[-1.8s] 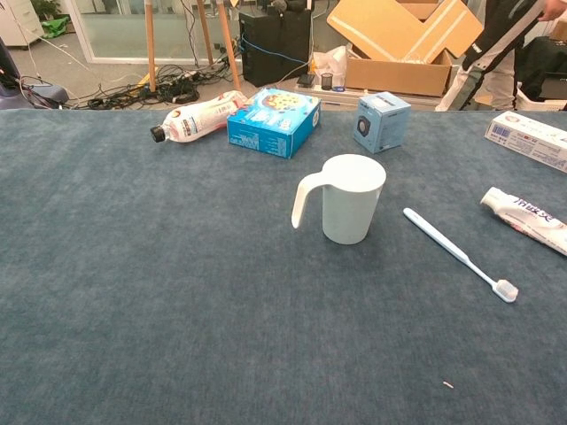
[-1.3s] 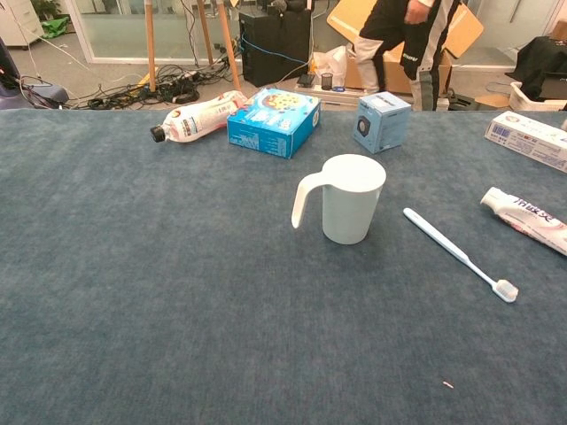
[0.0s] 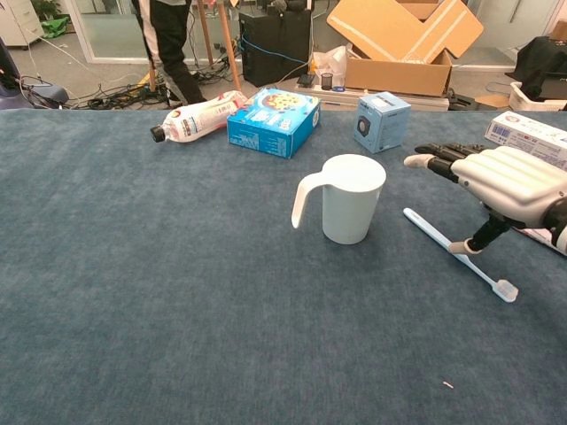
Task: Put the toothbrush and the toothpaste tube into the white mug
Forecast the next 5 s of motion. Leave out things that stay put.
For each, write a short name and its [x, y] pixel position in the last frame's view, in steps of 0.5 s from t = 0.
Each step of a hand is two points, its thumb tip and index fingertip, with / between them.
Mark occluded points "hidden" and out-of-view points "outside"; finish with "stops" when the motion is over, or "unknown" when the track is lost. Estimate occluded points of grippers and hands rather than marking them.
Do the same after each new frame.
light blue toothbrush: [461, 255] [461, 255] [464, 252] [466, 247] stops
five-fingered robot hand: [450, 249]/[406, 162] [448, 256]/[404, 171] [457, 256]/[413, 173] [472, 247]/[429, 165] [470, 235]/[431, 166] [448, 231]/[419, 183] [420, 239]/[408, 212] [415, 243]/[408, 220] [413, 244]/[410, 226] [412, 245]/[410, 231] [416, 239]/[417, 229]

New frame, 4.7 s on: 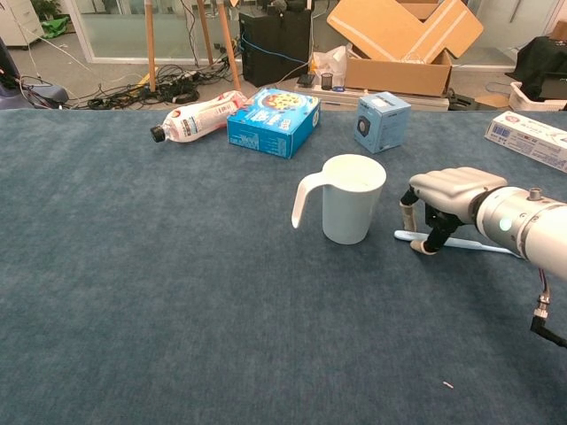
light blue toothbrush: [465, 244] [470, 246] [470, 246] [469, 246] [468, 240] [467, 208] [450, 155] [408, 106] [337, 106] [307, 101] [307, 119]
five-fingered robot hand: [412, 244]/[411, 232] [419, 236]/[422, 228] [423, 235]/[427, 227] [419, 242]/[424, 233] [418, 238]/[423, 228] [420, 203]/[425, 192] [408, 143]/[412, 129] [371, 86]/[378, 71] [306, 85]/[313, 69] [276, 80]/[284, 66] [283, 98]/[290, 83]

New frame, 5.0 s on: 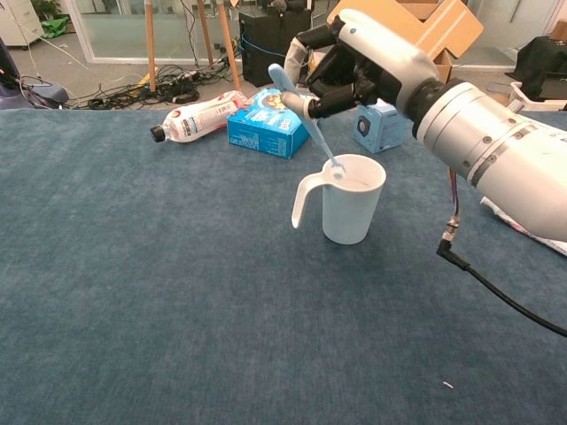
light blue toothbrush: [307, 119] [334, 142] [334, 189] stops
five-fingered robot hand: [283, 98]/[290, 83] [314, 124]/[318, 109] [330, 135]/[328, 107] [415, 106]/[411, 70] [467, 89]/[461, 48] [555, 174]/[551, 134] [553, 200]/[547, 162] [529, 233]/[524, 194] [514, 234]/[505, 198] [516, 227]/[506, 198] [530, 225]/[525, 206]

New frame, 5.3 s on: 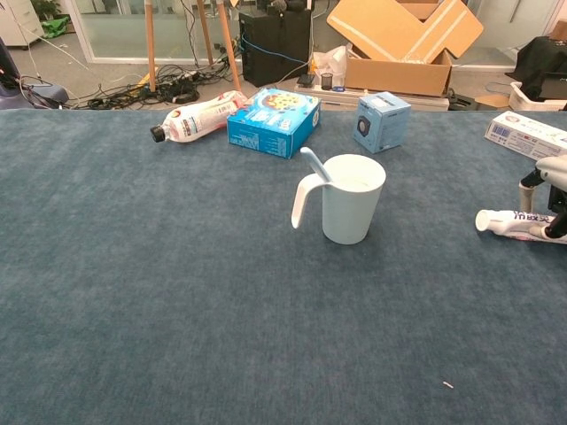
white toothpaste tube: [532, 227] [529, 224] [515, 208] [476, 164] [440, 112] [394, 64] [367, 88] [356, 119] [359, 144] [357, 159] [353, 170]
five-fingered robot hand: [531, 230]/[527, 215] [520, 228]/[521, 212] [504, 209]/[507, 193] [475, 163]/[478, 146] [442, 114]/[449, 96] [399, 62]/[407, 43] [367, 93]/[374, 75] [356, 123]/[362, 105] [358, 143]/[364, 126] [356, 156]/[363, 139] [353, 167]/[361, 148]

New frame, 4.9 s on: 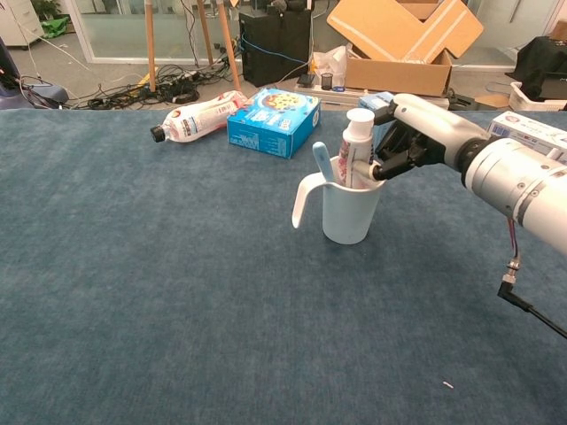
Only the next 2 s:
five-fingered robot hand: [353, 166]/[361, 148] [353, 174]/[361, 149] [352, 176]/[361, 137] [381, 155]/[377, 118] outside

